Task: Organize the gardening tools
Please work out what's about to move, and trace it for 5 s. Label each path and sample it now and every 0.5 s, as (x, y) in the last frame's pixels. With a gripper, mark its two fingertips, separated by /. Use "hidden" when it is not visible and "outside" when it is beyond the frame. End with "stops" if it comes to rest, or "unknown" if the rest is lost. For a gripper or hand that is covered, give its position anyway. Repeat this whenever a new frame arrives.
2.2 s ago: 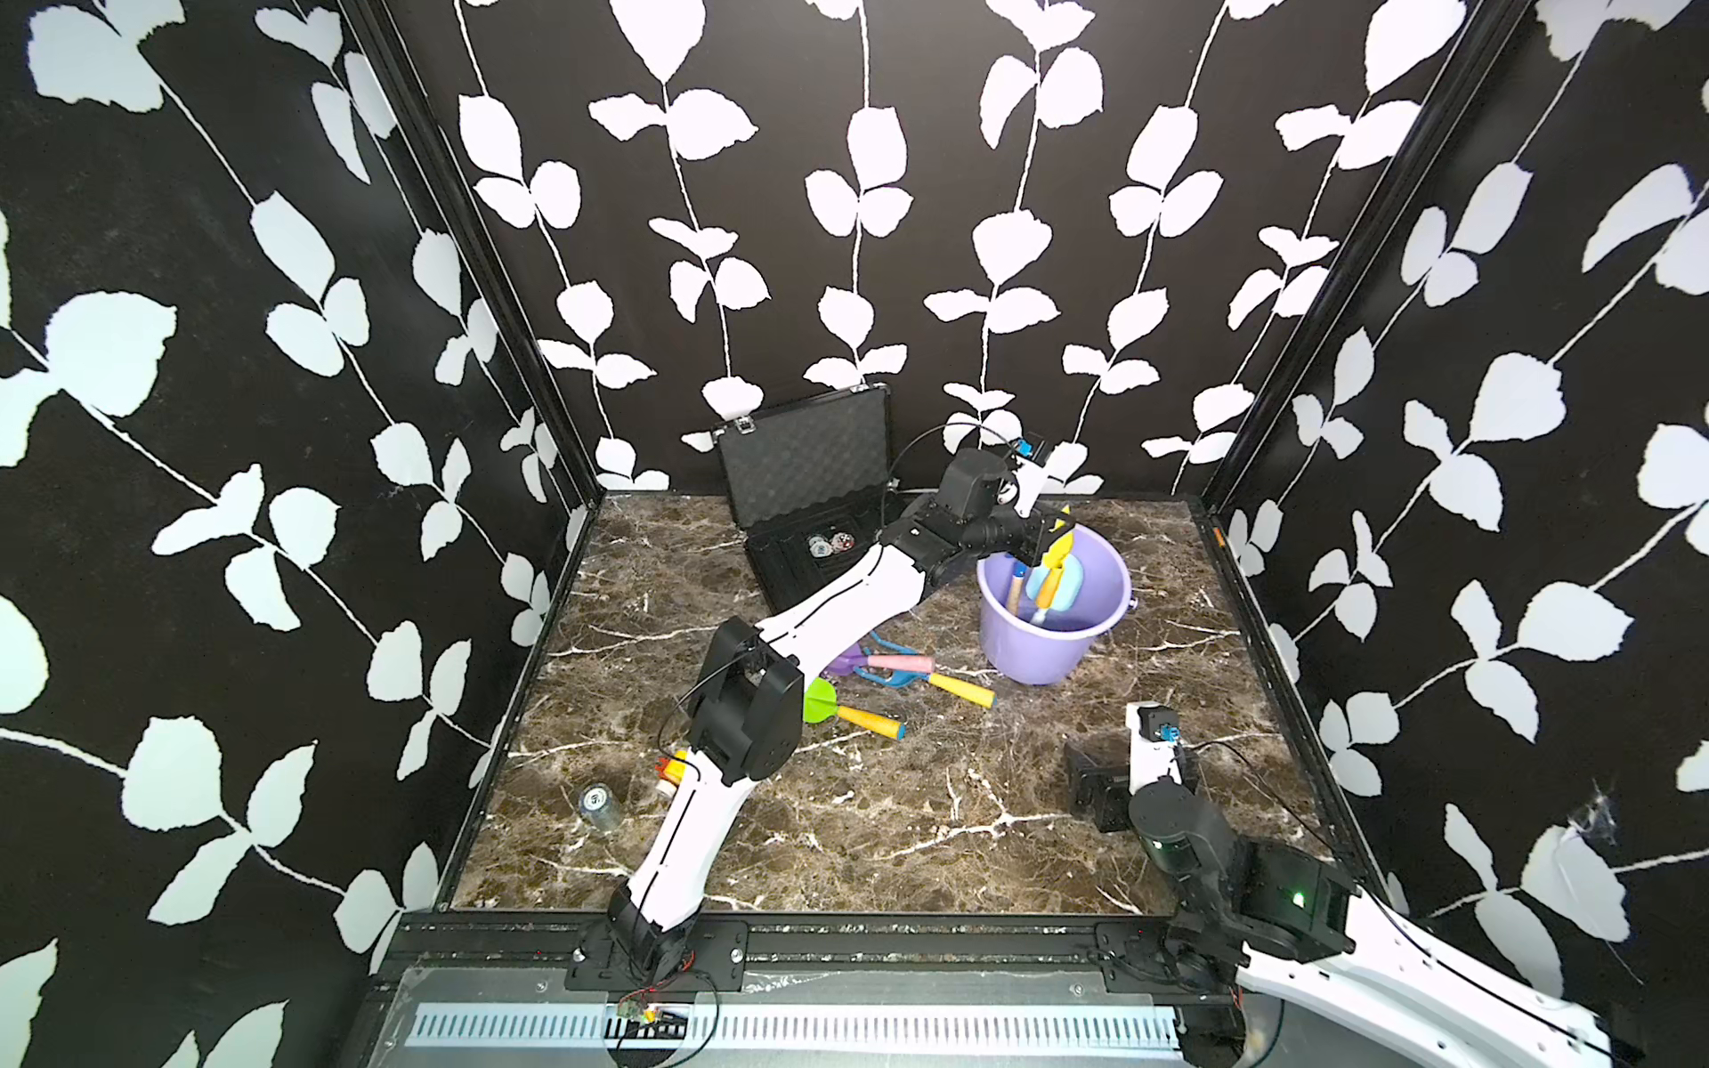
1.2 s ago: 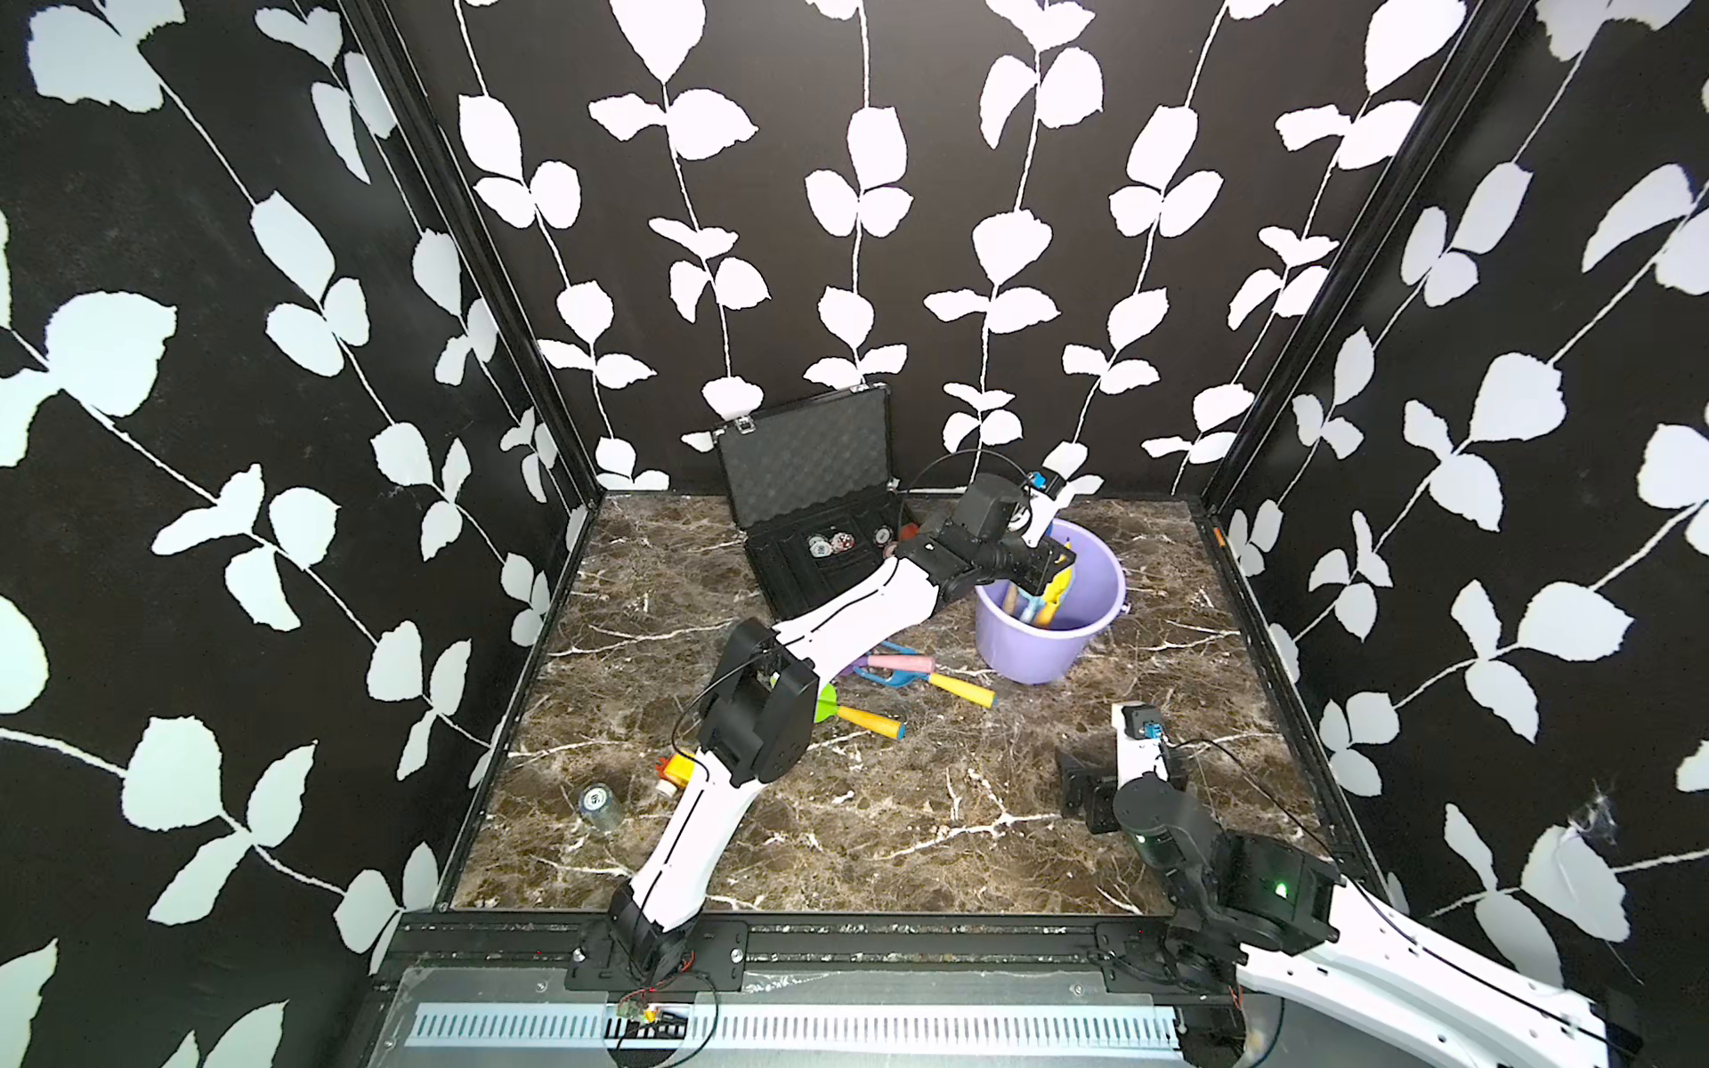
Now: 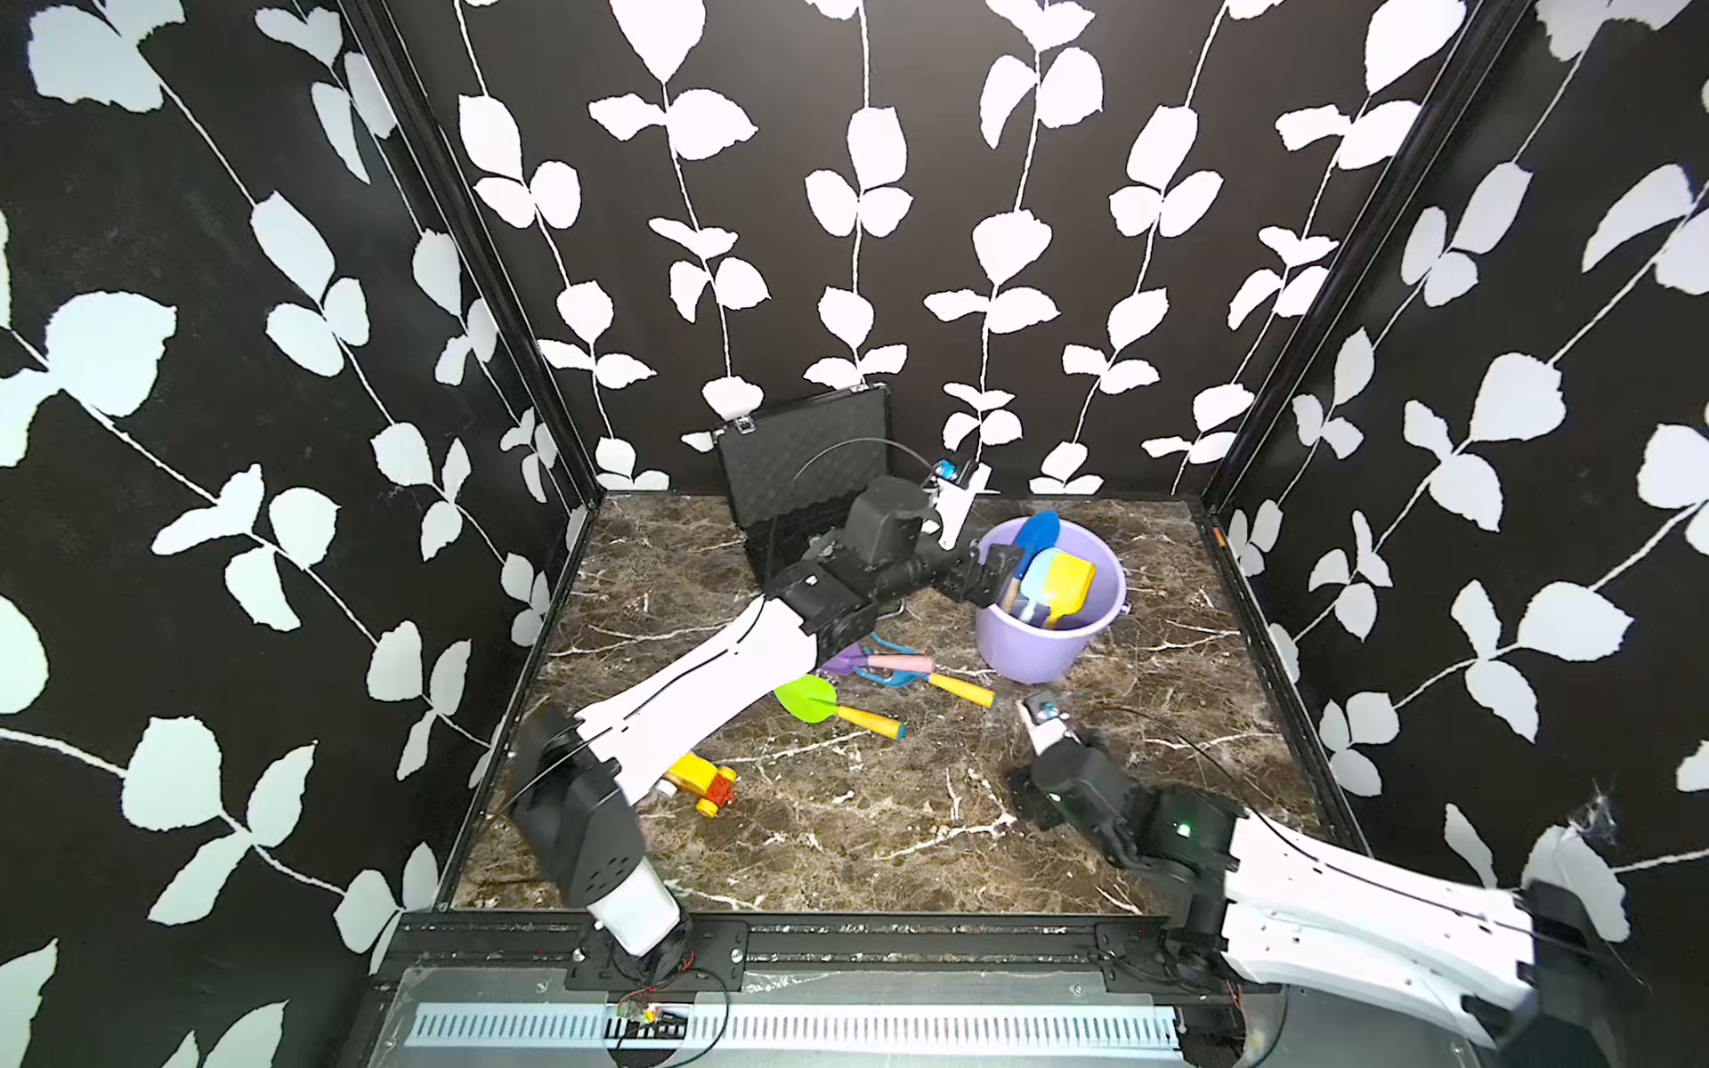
green trowel with yellow handle: (833, 708) (833, 708) (833, 708) (832, 708) (830, 708) (825, 710) (827, 726) (850, 721) (860, 719) stops
left gripper: (1007, 545)/(1012, 579) (862, 629)/(871, 670) (801, 680)/(806, 732) (778, 703)/(784, 757) (774, 713)/(780, 766) (774, 718)/(780, 772) (774, 720)/(780, 773) (784, 724)/(789, 776) (803, 721)/(806, 767) (825, 711)/(823, 751) (837, 698)/(836, 721)
right gripper: (1004, 782)/(1039, 753) (931, 771)/(962, 745) (887, 753)/(914, 729) (864, 745)/(888, 720) (847, 745)/(871, 718) (844, 737)/(860, 724) (853, 753)/(864, 745) (880, 760)/(890, 752) (894, 766)/(904, 758) (892, 780)/(903, 772) (897, 782)/(908, 774)

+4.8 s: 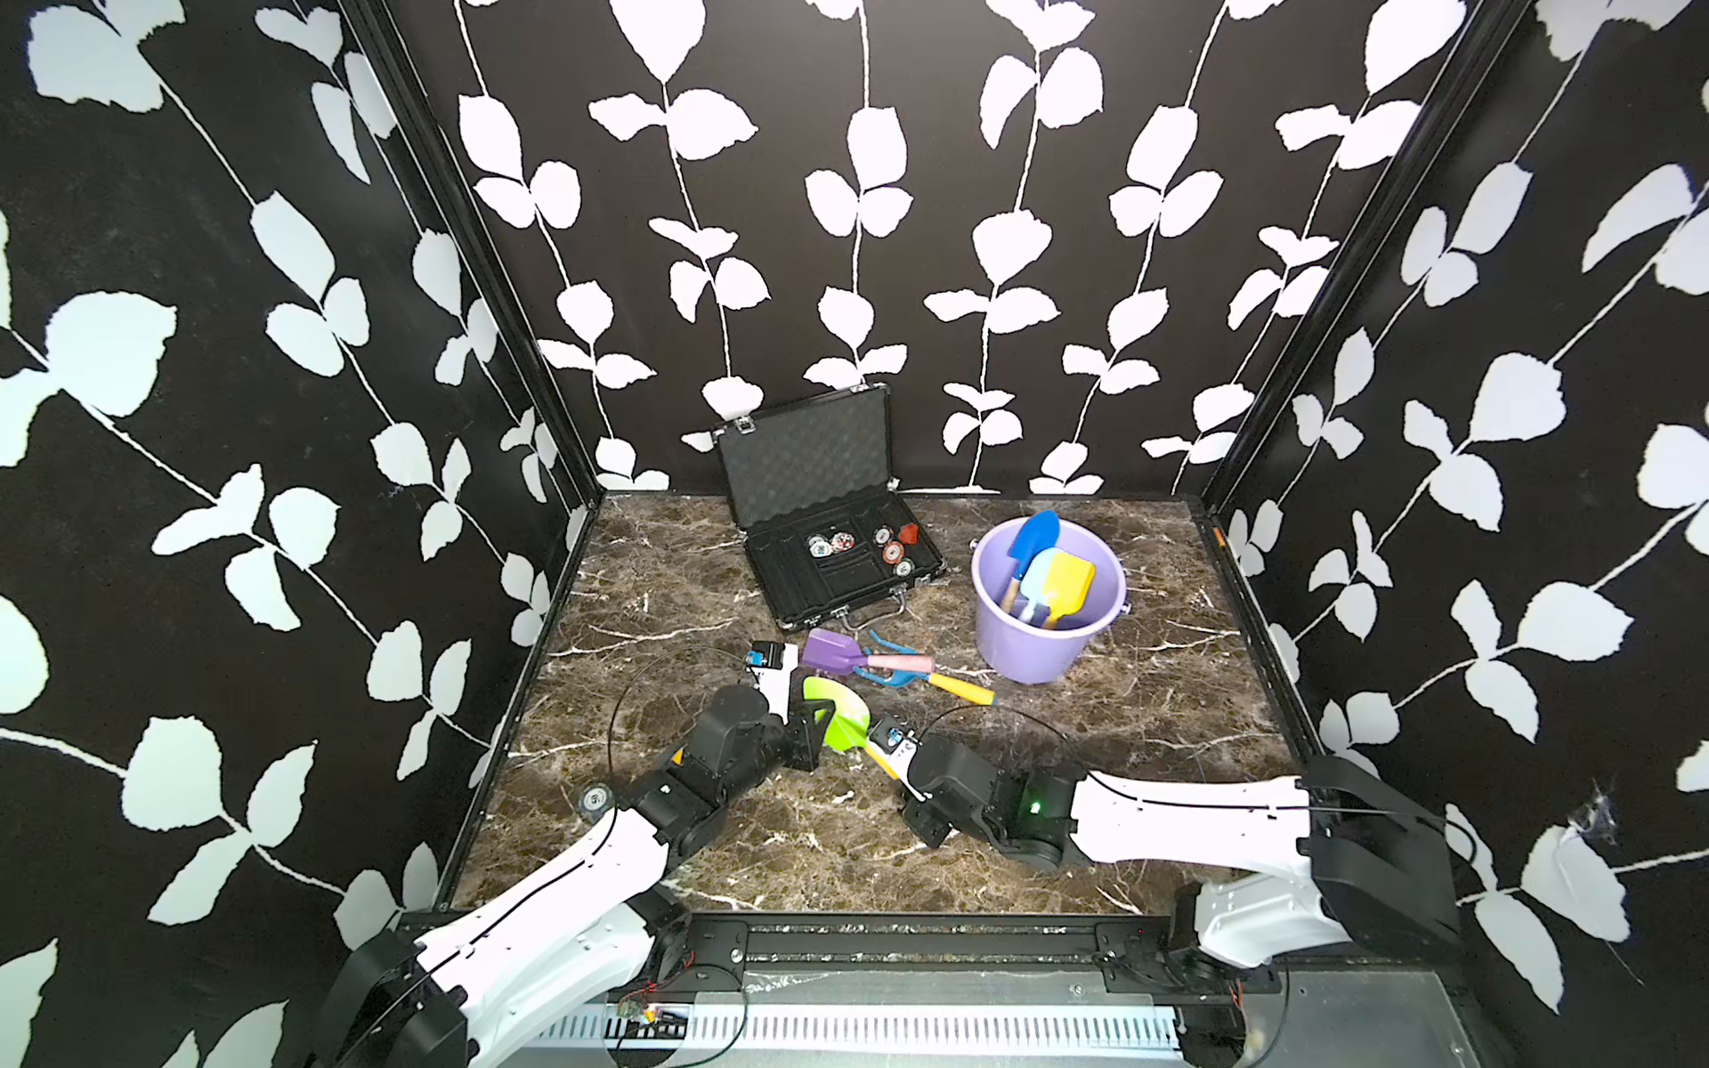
green trowel with yellow handle: (857, 734) (867, 717) (890, 671) (972, 568) (997, 555) (1008, 565) stops
left gripper: (833, 702)/(830, 737) (843, 687)/(843, 697) (867, 636)/(868, 644) (954, 533)/(959, 541) (990, 522)/(996, 530) (1012, 535)/(1019, 543) (1020, 544)/(1033, 555) (1007, 550)/(1033, 569) (897, 569)/(916, 603) (817, 641)/(830, 686) (795, 688)/(801, 740)
right gripper: (894, 785)/(905, 777) (902, 781)/(916, 771) (927, 786)/(959, 764) (1007, 778)/(1054, 755) (1040, 778)/(1089, 754) (1061, 779)/(1108, 755) (1068, 780)/(1112, 756) (1055, 780)/(1095, 756) (1015, 766)/(1052, 745) (943, 745)/(975, 721) (909, 729)/(937, 703)

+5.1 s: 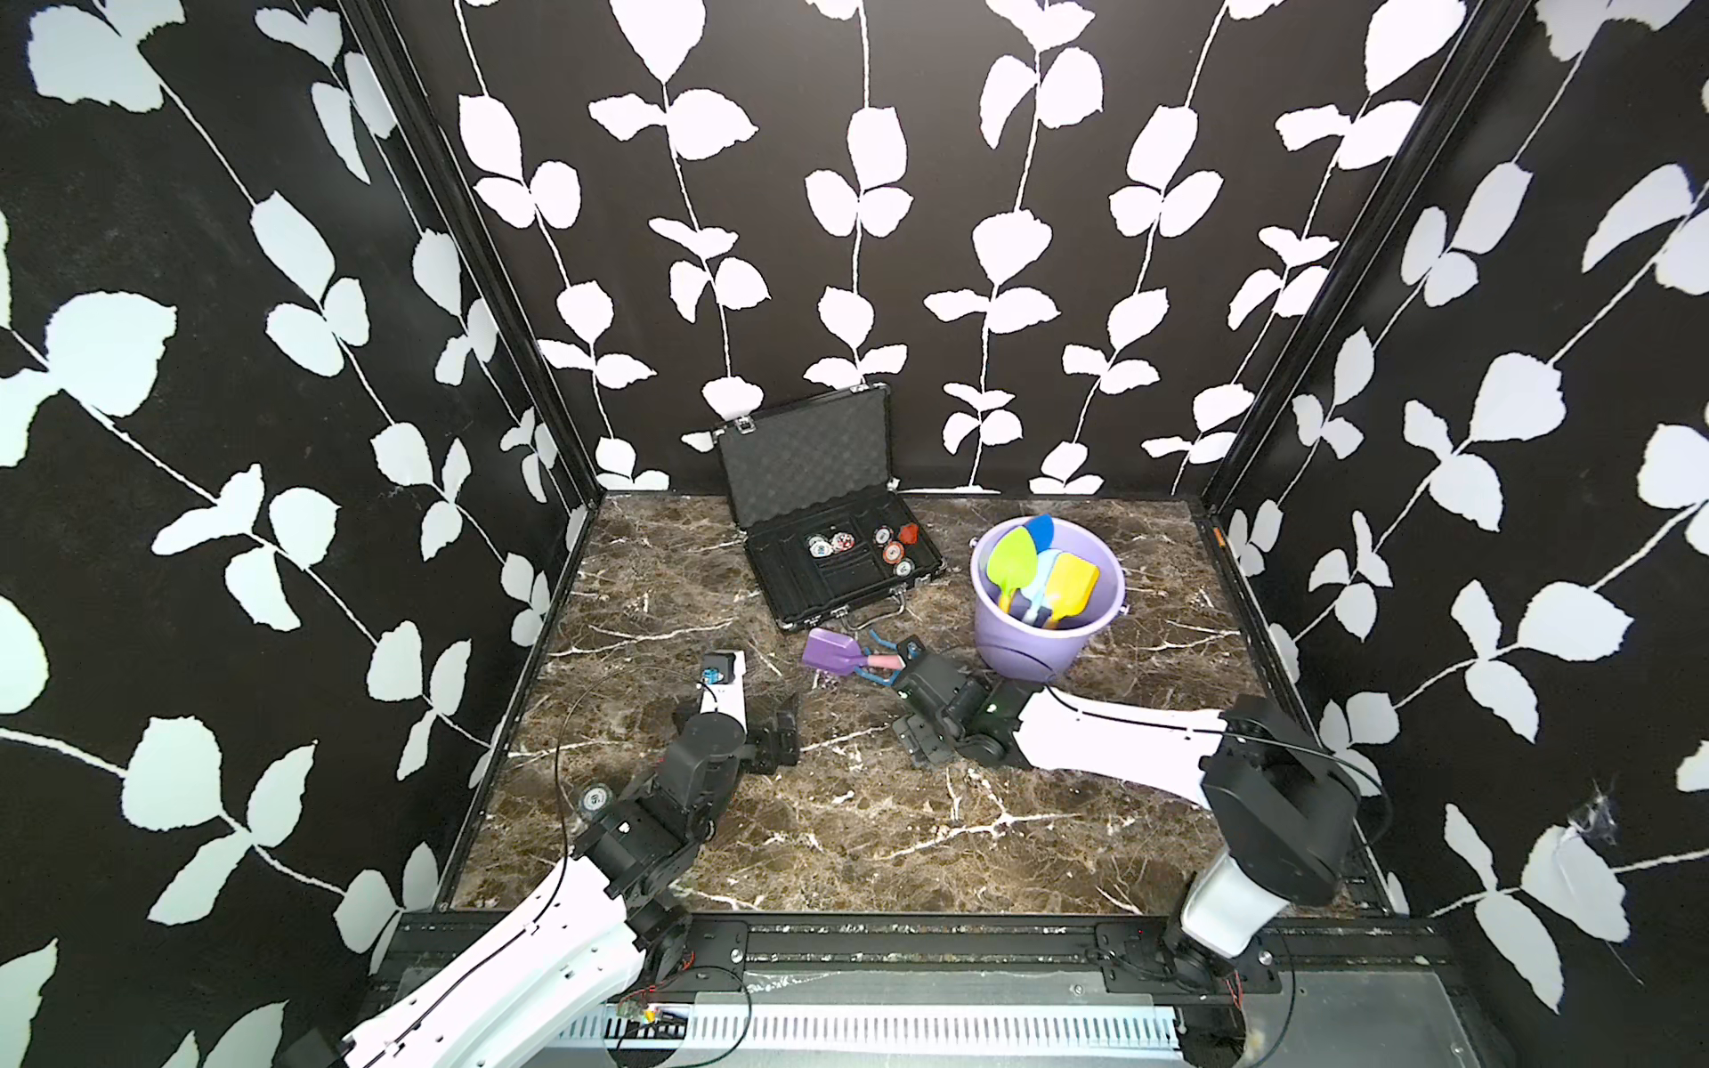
purple shovel with pink handle: (857, 657) (857, 657) (857, 657) (857, 657) (854, 659) (852, 665) (856, 658) (860, 650) (871, 651) (886, 662) (895, 671)
blue hand fork with yellow handle: (921, 676) (921, 676) (921, 676) (921, 676) (916, 689) (908, 705) stops
left gripper: (790, 697)/(796, 750) (793, 705)/(798, 761) (793, 710)/(798, 766) (790, 710)/(796, 766) (790, 710)/(796, 766) (790, 710)/(796, 766) (791, 709)/(797, 765) (793, 708)/(798, 764) (812, 696)/(816, 749) (861, 649)/(859, 695) (889, 641)/(879, 676)
right gripper: (903, 726)/(929, 700) (881, 700)/(905, 676) (876, 678)/(900, 654) (879, 676)/(897, 657) (879, 676)/(889, 665) (873, 686)/(884, 676) (880, 685)/(891, 674) (888, 684)/(898, 673) (901, 694)/(912, 684) (919, 717)/(929, 709) (928, 732)/(940, 724)

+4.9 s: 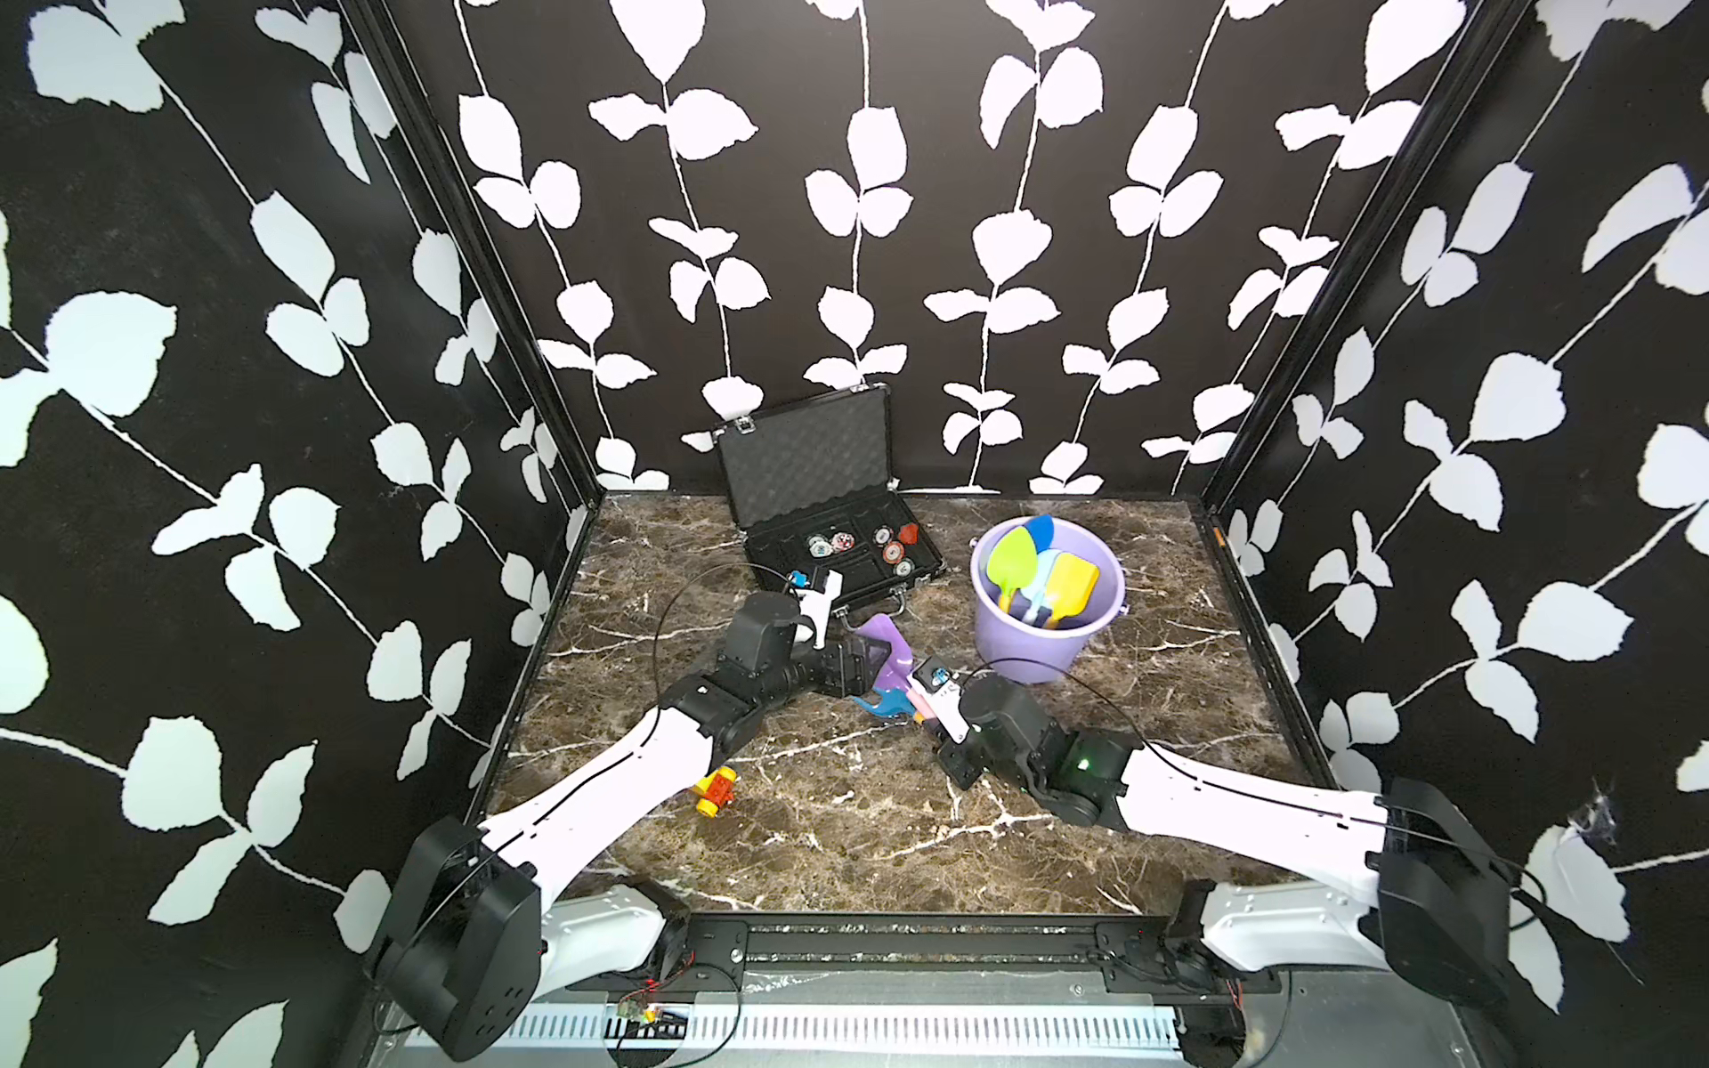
purple shovel with pink handle: (894, 670) (897, 673) (900, 676) (950, 610) (1000, 544) (1047, 526) (1017, 563) stops
left gripper: (889, 641)/(879, 678) (889, 643)/(883, 668) (889, 646)/(887, 657) (940, 581)/(941, 590) (992, 515)/(995, 523) (1047, 499)/(1052, 507) (1028, 542)/(1036, 550) (1015, 545)/(1044, 561) (959, 587)/(984, 612) (904, 629)/(923, 663) (852, 666)/(865, 712)
right gripper: (929, 732)/(940, 724) (925, 734)/(943, 726) (921, 737)/(945, 729) (981, 741)/(1009, 727) (1040, 745)/(1073, 725) (1079, 748)/(1116, 724) (1065, 756)/(1100, 732) (1047, 756)/(1081, 732) (1004, 748)/(1036, 724) (961, 741)/(991, 717) (928, 736)/(956, 713)

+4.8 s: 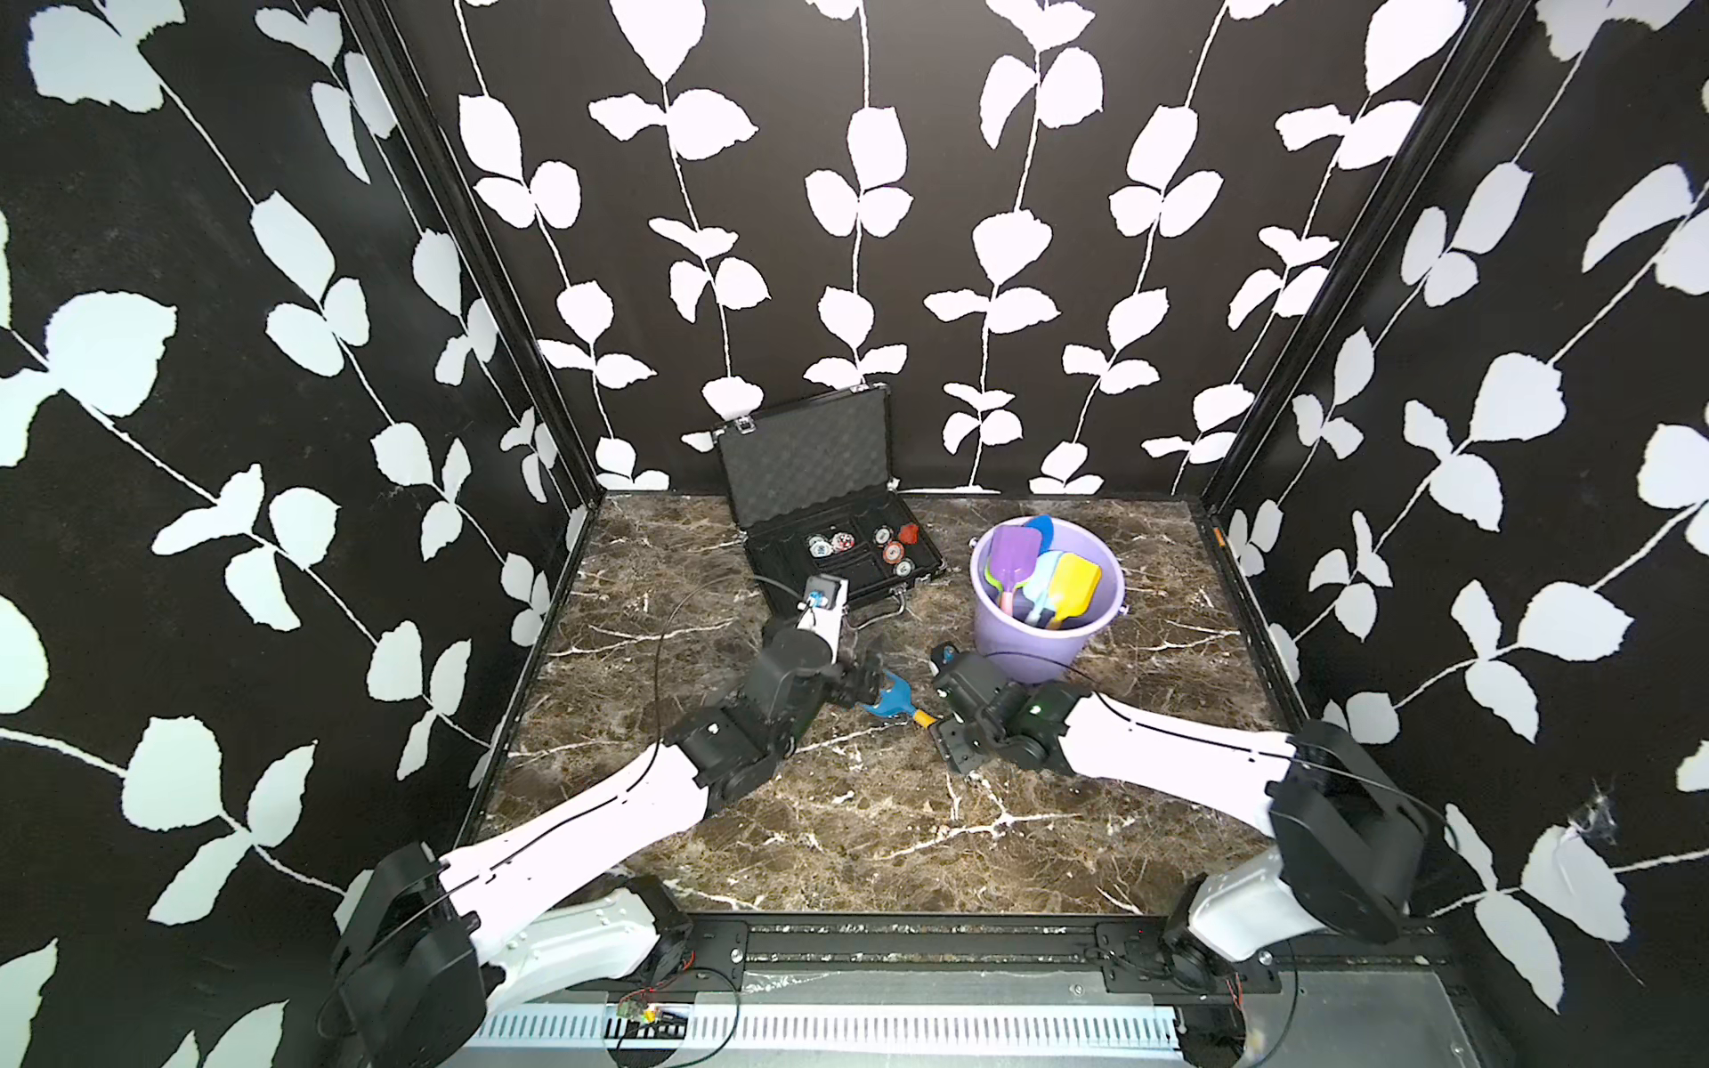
blue hand fork with yellow handle: (908, 708) (908, 708) (905, 713) (910, 710) (914, 706) (922, 701) (941, 696) (949, 694) (950, 694) (952, 690) (963, 665)
left gripper: (871, 654)/(887, 694) (825, 684)/(833, 740) (817, 684)/(825, 742) (824, 689)/(831, 745) (837, 695)/(841, 748) (868, 698)/(867, 744) (895, 688)/(891, 728) (908, 678)/(904, 709) (913, 670)/(912, 688) (921, 659)/(921, 669) (943, 631)/(943, 642)
right gripper: (935, 737)/(964, 713) (919, 734)/(943, 713) (921, 734)/(932, 726) (926, 742)/(936, 734) (932, 750)/(943, 742) (946, 757)/(956, 752) (961, 752)/(971, 747) (965, 750)/(977, 745) (963, 750)/(975, 745) (958, 753)/(978, 744) (960, 759)/(995, 742)

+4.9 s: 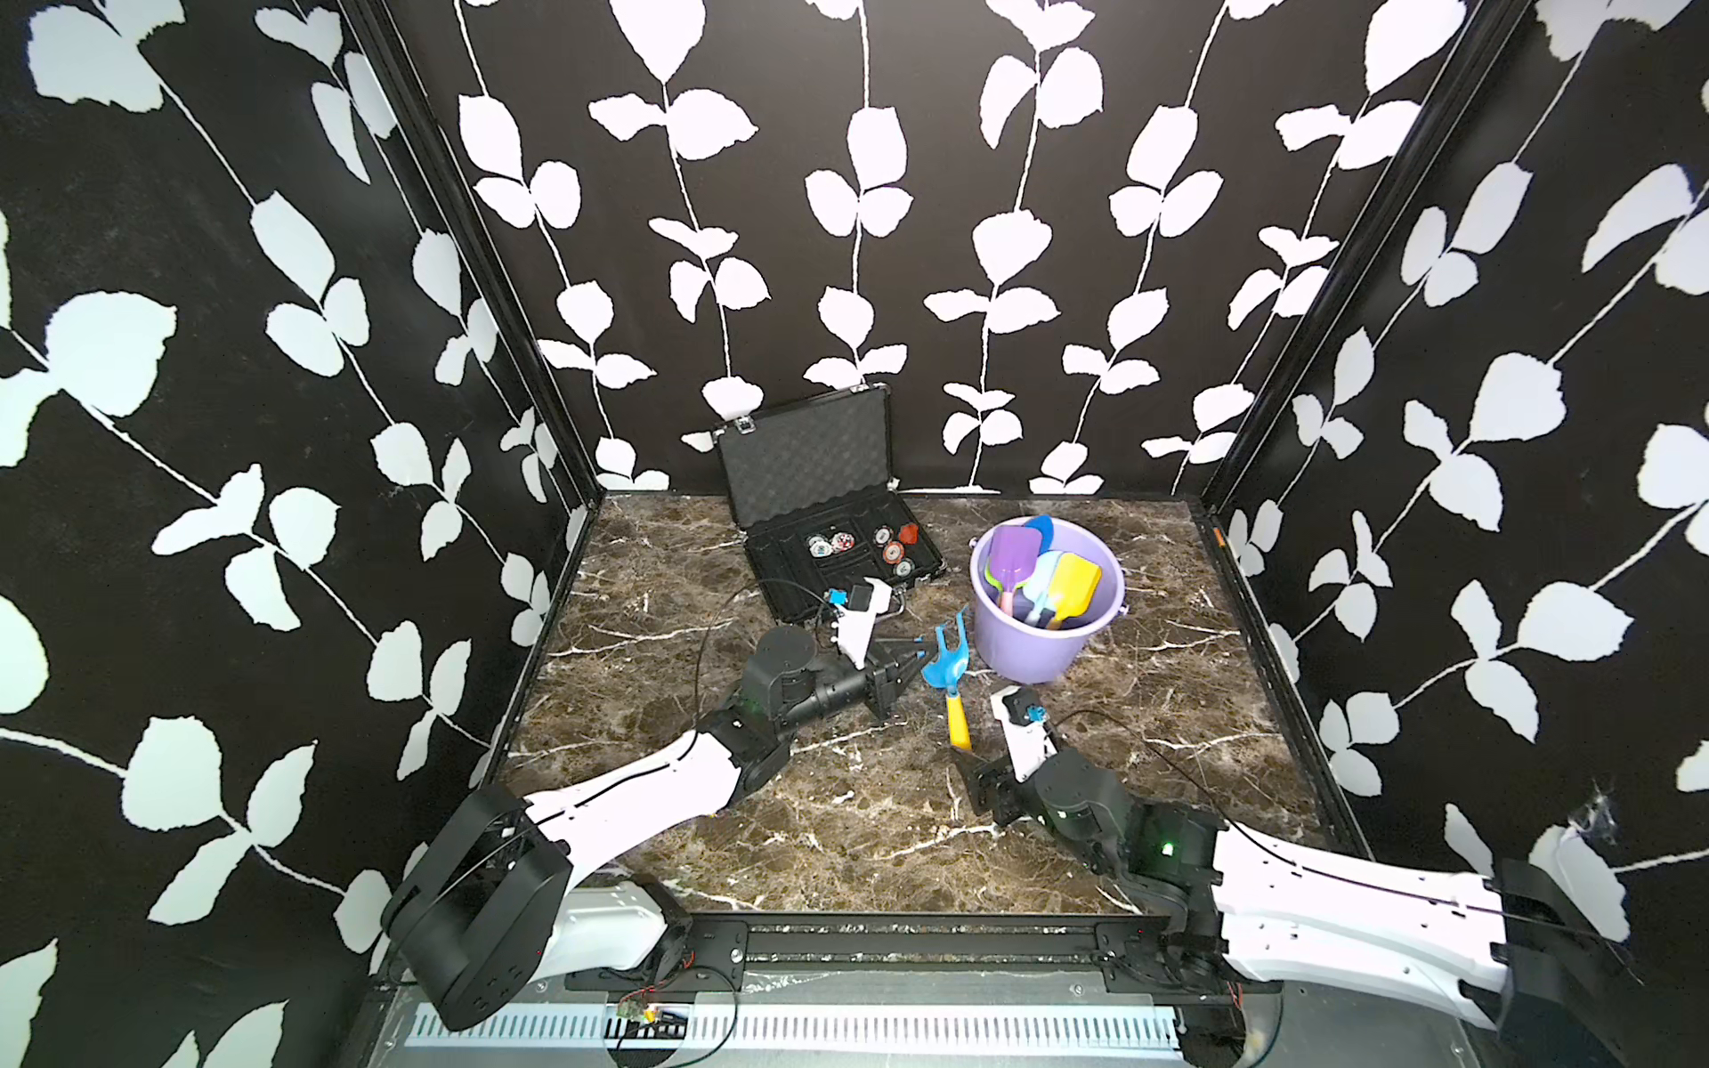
blue hand fork with yellow handle: (953, 681) (1001, 599) (1038, 539) (1037, 566) (1038, 581) stops
left gripper: (932, 646)/(932, 657) (985, 572)/(987, 581) (1029, 518)/(1032, 527) (1033, 546)/(1040, 556) (1011, 563)/(1024, 578) (900, 582)/(936, 598) (715, 629)/(793, 630) (614, 652)/(717, 646) (637, 642)/(739, 640) stops
right gripper: (951, 758)/(985, 742) (998, 763)/(1036, 742) (1038, 767)/(1078, 743) (1049, 768)/(1089, 746) (1069, 761)/(1111, 740) (1099, 739)/(1153, 717) (1121, 711)/(1198, 688) (1130, 690)/(1223, 672) (1119, 678)/(1215, 673) (1106, 662)/(1199, 659) (1098, 651)/(1192, 649)

